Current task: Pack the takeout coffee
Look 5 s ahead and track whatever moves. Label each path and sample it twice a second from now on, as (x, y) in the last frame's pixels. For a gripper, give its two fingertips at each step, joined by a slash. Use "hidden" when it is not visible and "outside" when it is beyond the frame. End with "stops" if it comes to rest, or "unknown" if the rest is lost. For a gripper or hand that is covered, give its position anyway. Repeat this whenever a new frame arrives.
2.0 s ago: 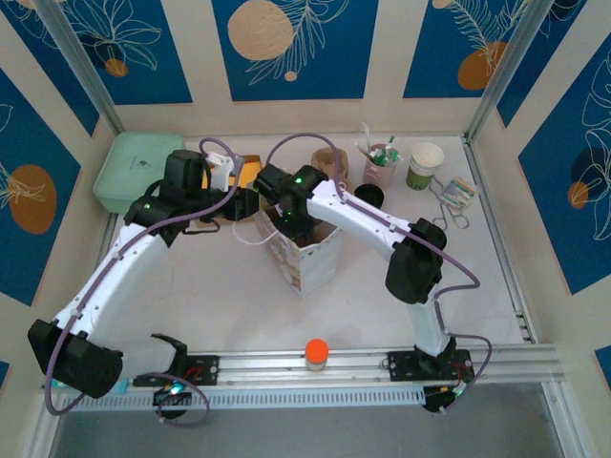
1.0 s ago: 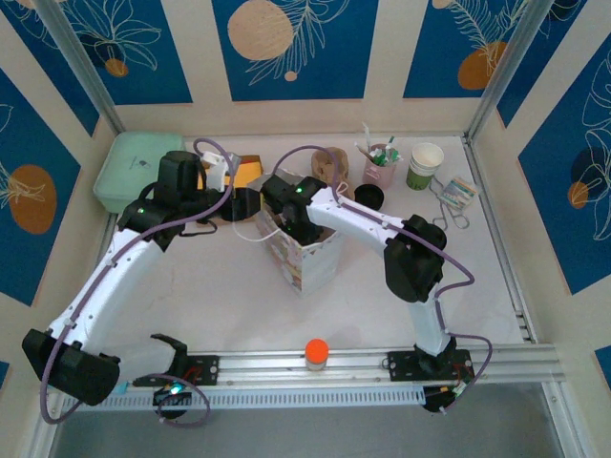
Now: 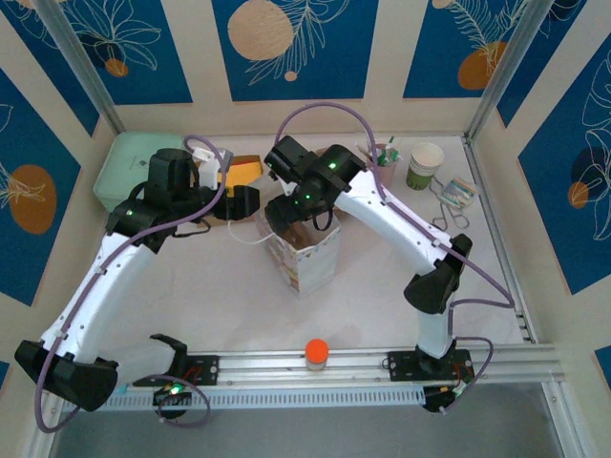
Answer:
white paper bag: (299, 235) (299, 234) (299, 234) (299, 234) (297, 232) (292, 228) (286, 226) (300, 230) (314, 235) (306, 244) (314, 246)
brown pulp cup carrier: (302, 246) (302, 247) (302, 248) (302, 248) (300, 246) (294, 237) (284, 225) (295, 232) (306, 238) (306, 258) (313, 261)
robot's left gripper: (237, 192)/(260, 196) (226, 180)/(256, 184) (229, 186)/(259, 189) (231, 188)/(259, 191) (232, 188)/(260, 192) (228, 183)/(258, 188) (207, 169)/(240, 176) (212, 166)/(243, 176) (218, 163)/(248, 174) (221, 165)/(251, 174) (226, 168)/(256, 176)
robot's right gripper: (281, 222)/(309, 207) (302, 208)/(334, 193) (317, 223)/(343, 211) (324, 220)/(335, 215) (328, 216)/(332, 214) (328, 212)/(328, 212) (333, 226)/(333, 225) (338, 227)/(338, 227) (354, 215)/(354, 215) (338, 239)/(339, 239) (335, 238)/(352, 236)

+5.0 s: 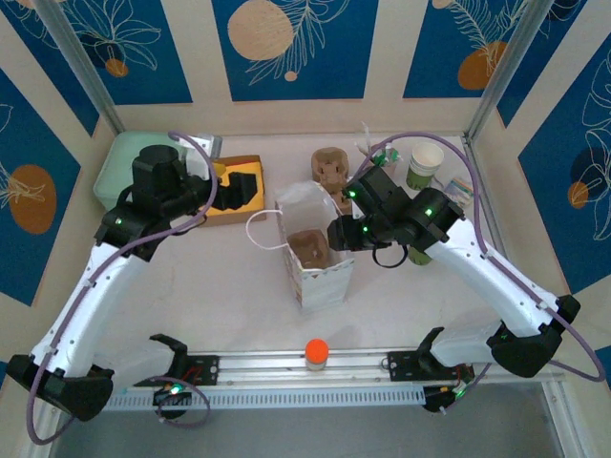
robot's left gripper: (226, 168)/(256, 176) (229, 180)/(258, 187) (230, 187)/(259, 193) (230, 189)/(259, 195) stops
robot's right gripper: (335, 238)/(353, 236) (349, 220)/(385, 214) (395, 210)/(436, 219) (430, 227)/(457, 257) (437, 224)/(443, 262) (433, 228)/(433, 261) (428, 224)/(429, 256) (428, 221)/(429, 252) (427, 221)/(428, 252) stops

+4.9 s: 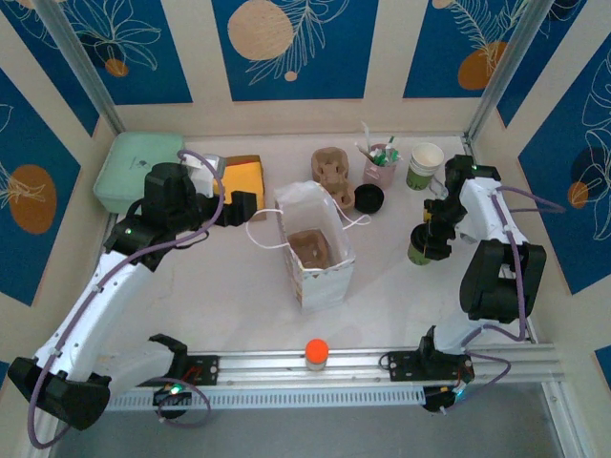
green cup with black lid: (425, 244) (425, 244) (425, 244) (425, 244) (423, 244) (420, 244) (413, 232) (396, 205) (377, 183) (339, 188) (319, 210)
robot's left gripper: (226, 190)/(255, 197) (225, 190)/(255, 197) (225, 189)/(254, 196) (225, 189)/(254, 196) (223, 191)/(252, 198) (221, 191)/(251, 198) (218, 192)/(249, 200) (218, 192)/(249, 200) (228, 196)/(256, 205) (241, 205)/(266, 213) (257, 214)/(280, 222)
robot's right gripper: (428, 224)/(429, 255) (426, 228)/(428, 258) (422, 233)/(424, 262) (422, 238)/(424, 266) (424, 238)/(426, 264) (422, 240)/(427, 264) (405, 229)/(422, 250) (384, 214)/(412, 226) (375, 183)/(407, 188) (335, 187)/(367, 180) (313, 217)/(344, 202)

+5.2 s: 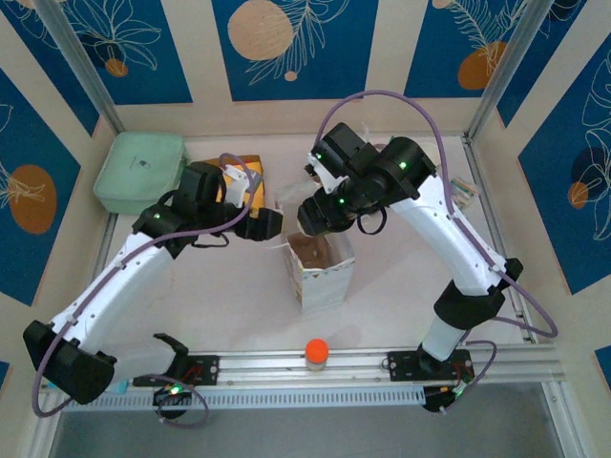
green cup with black lid: (314, 219) (308, 230) (306, 229) (305, 226) (305, 227) (307, 233) (309, 238) (311, 243) (311, 248) (313, 250) (318, 253)
robot's right gripper: (311, 223)/(342, 207) (302, 235)/(331, 218) (298, 233)/(327, 216) (298, 230)/(327, 212) (300, 231)/(329, 214) (295, 237)/(324, 219) (304, 242)/(333, 225) (303, 245)/(332, 228) (308, 247)/(337, 230) (302, 251)/(332, 235) (310, 254)/(340, 240)

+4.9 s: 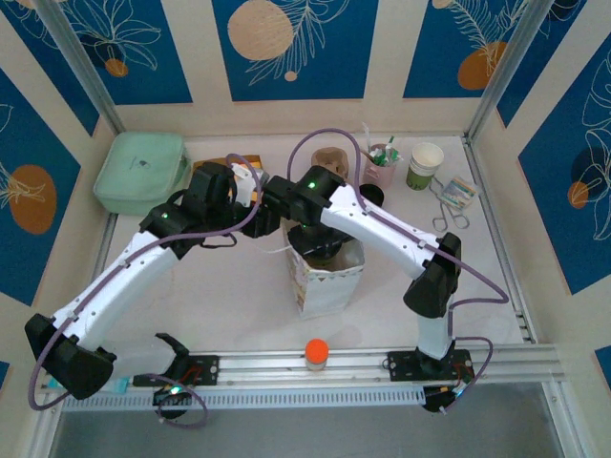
green cup with black lid: (318, 252) (319, 258) (318, 260) (324, 263) (325, 263) (324, 264) (323, 266) stops
robot's left gripper: (268, 213)/(281, 217) (265, 211)/(281, 216) (264, 183)/(285, 191) (287, 175)/(306, 186) (295, 190)/(311, 200) (296, 195)/(301, 199) (293, 202)/(296, 203) stops
robot's right gripper: (311, 253)/(341, 239) (311, 262)/(341, 249) (309, 261)/(339, 248) (314, 264)/(344, 252) (314, 264)/(345, 252) (316, 263)/(347, 252) (311, 268)/(342, 257) (311, 272)/(341, 261) (311, 277)/(340, 266) stops

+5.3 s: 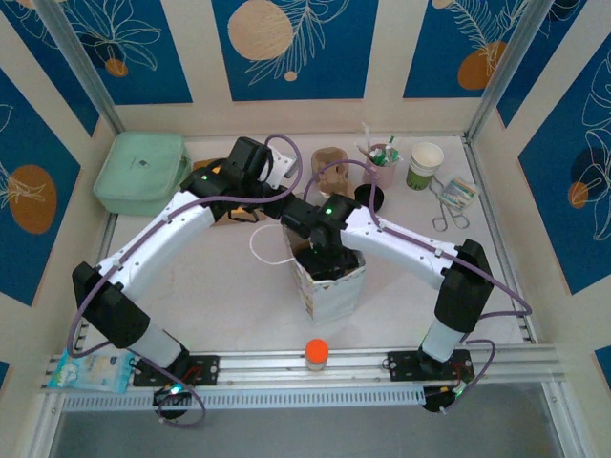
robot's right gripper: (312, 277)/(342, 267) (313, 279)/(342, 269) (313, 279)/(342, 269) (313, 283)/(342, 274) (314, 286)/(343, 277) (315, 289)/(344, 279) (315, 289)/(344, 279) (318, 282)/(348, 273) stops

